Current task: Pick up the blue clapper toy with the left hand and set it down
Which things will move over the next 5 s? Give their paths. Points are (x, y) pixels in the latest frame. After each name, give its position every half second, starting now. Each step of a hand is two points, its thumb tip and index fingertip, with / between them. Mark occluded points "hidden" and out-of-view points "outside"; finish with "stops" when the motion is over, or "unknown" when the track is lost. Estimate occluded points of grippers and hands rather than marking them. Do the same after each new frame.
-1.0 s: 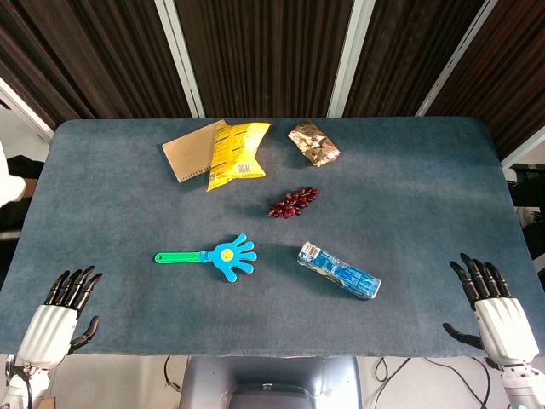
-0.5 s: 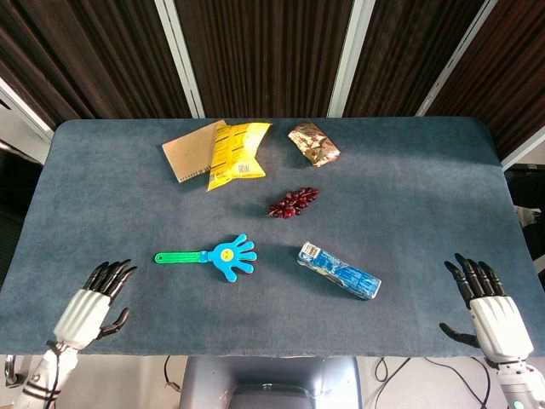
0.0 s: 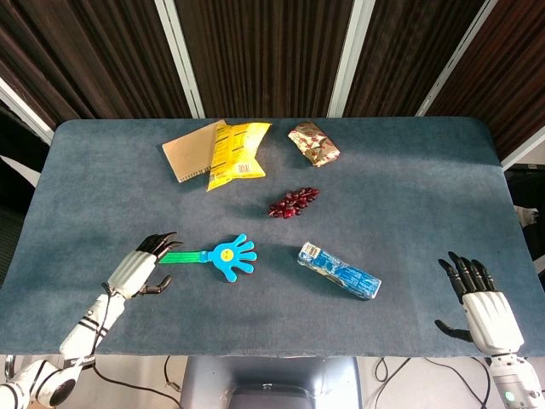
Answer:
blue hand-shaped clapper toy: (212, 257) (212, 257) (213, 258) (216, 259) (216, 259) (215, 257) (215, 249) (213, 238) (196, 232) (213, 261) (182, 235)
left robot hand: (169, 276)/(182, 244) (186, 267)/(197, 243) (192, 265)/(200, 249) (201, 264)/(207, 251) (205, 268)/(215, 251) (208, 263)/(213, 251) (209, 256)/(213, 244) (205, 248)/(209, 234) (192, 245)/(191, 230) (204, 267)/(209, 254) (181, 261)/(179, 245)
right robot hand: (435, 321)/(439, 260) (436, 320)/(440, 258) (439, 319)/(443, 257) (441, 319)/(447, 257) (442, 319)/(449, 256) (444, 319)/(451, 256) (444, 320)/(451, 256) (443, 320)/(450, 257) (443, 321)/(449, 258) (441, 321)/(447, 259) (439, 321)/(445, 259)

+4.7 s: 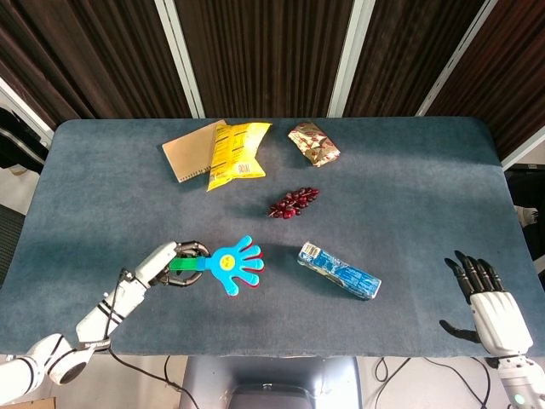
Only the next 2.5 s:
blue hand-shaped clapper toy: (214, 265) (155, 208) (201, 260) (206, 265) (199, 261) (198, 261)
left robot hand: (203, 270)/(209, 257) (161, 253)/(153, 235) (191, 269)/(196, 256) (195, 270)/(202, 258) (189, 266)/(196, 232) (163, 280)/(174, 241)

